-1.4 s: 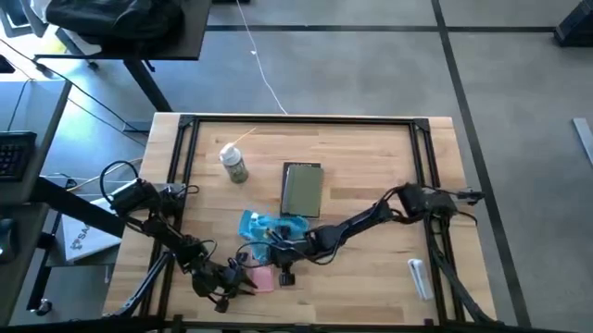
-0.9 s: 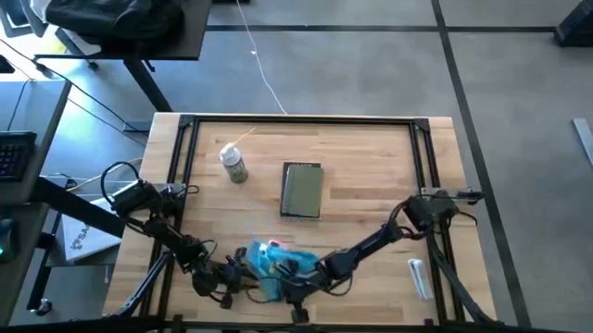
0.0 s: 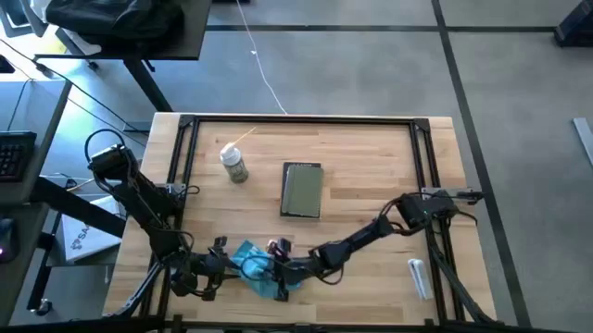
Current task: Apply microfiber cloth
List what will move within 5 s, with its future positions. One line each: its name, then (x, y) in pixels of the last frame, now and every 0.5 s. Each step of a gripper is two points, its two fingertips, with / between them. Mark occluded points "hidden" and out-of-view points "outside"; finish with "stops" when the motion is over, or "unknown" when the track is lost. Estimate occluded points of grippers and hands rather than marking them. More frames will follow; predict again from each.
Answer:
blue microfiber cloth: (263, 270) (271, 279) (279, 289) (281, 286) (275, 265) (255, 252) (260, 266) (262, 264) (263, 255) (264, 243) (269, 238)
pink phone: (263, 261) (273, 266) (282, 271) (282, 267) (266, 250) hidden (258, 243) (259, 243) (259, 242) hidden hidden
left gripper: (243, 268)/(241, 276) (261, 267)/(258, 274) (279, 266)/(274, 273) (283, 261)/(278, 267) (266, 248)/(262, 254) (259, 246)/(256, 252) stops
right gripper: (263, 265)/(261, 270) (273, 272)/(271, 278) (282, 280)/(280, 286) (286, 278)/(283, 284) (279, 262)/(276, 268) (258, 248)/(257, 253) (265, 259)/(263, 265) (261, 256)/(260, 261) (259, 247)/(257, 253) (264, 238)/(262, 244) (269, 234)/(266, 240)

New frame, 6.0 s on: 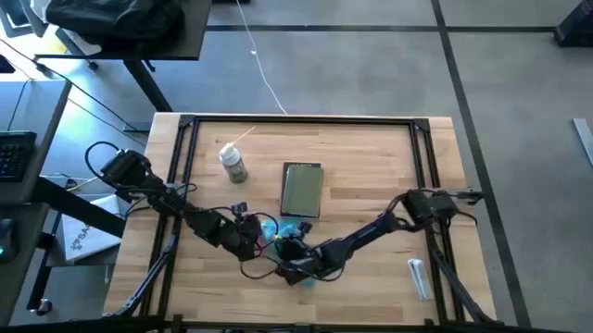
blue microfiber cloth: (290, 248) (282, 251) (284, 250) (286, 249) (288, 248) (310, 251) (335, 241) (361, 231) (363, 236) stops
left gripper: (259, 244)/(256, 251) (259, 244)/(256, 251) (259, 244)/(256, 251) (259, 244)/(256, 251) (259, 244)/(256, 251) (259, 243)/(257, 250) (245, 241)/(242, 250) (233, 235)/(229, 245) (241, 230)/(238, 238) (243, 232)/(240, 240) (247, 236)/(244, 244)
right gripper: (279, 241)/(275, 246) (272, 241)/(269, 246) (275, 241)/(271, 245) (277, 240)/(274, 244) (280, 239)/(276, 243) (303, 248)/(299, 252) (329, 242)/(324, 246) (354, 234)/(350, 239) (365, 220)/(358, 234) (334, 215)/(330, 228) (315, 224)/(312, 233)

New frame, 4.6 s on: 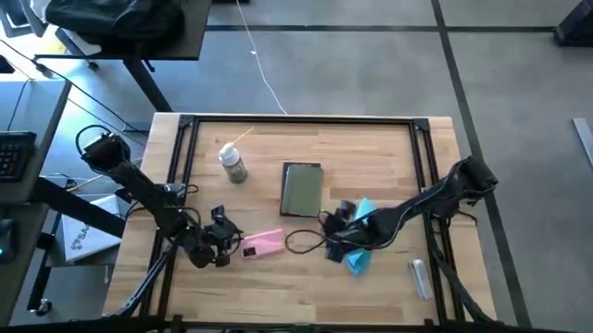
blue microfiber cloth: (361, 237) (362, 237) (363, 237) (363, 237) (377, 225) (390, 214) (396, 212) stops
pink phone: (262, 244) (269, 244) (282, 243) (287, 241) stops
left gripper: (243, 232)/(240, 240) (248, 237)/(245, 244) (258, 238)/(256, 244) (268, 228)/(265, 233) (257, 220)/(255, 227) (245, 213)/(244, 220) (244, 204)/(243, 210) (245, 193)/(244, 198) (241, 185)/(240, 189) (236, 188)/(235, 191) (233, 203)/(231, 206)
right gripper: (326, 215)/(322, 227) (312, 226)/(309, 235) (306, 230)/(304, 238) (326, 232)/(323, 239) (342, 216)/(339, 224) (358, 200)/(355, 209) (369, 189)/(367, 194) (375, 185)/(375, 188) (378, 177)/(378, 179) (377, 168)/(377, 171) (377, 168)/(377, 171)

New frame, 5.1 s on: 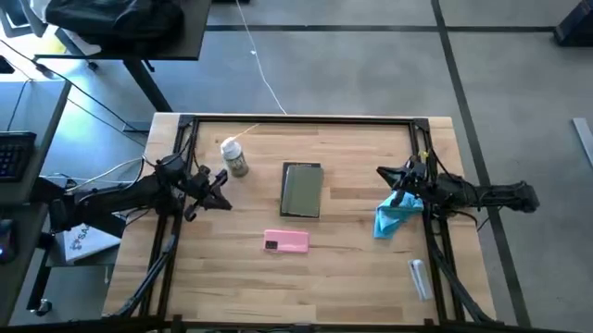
right gripper: (377, 168)/(377, 171) (377, 168)/(377, 171) (377, 168)/(377, 171) (376, 168)/(376, 171) (376, 168)/(376, 171) (376, 170)/(376, 173) (374, 184)/(374, 187) (372, 193)/(372, 196) stops

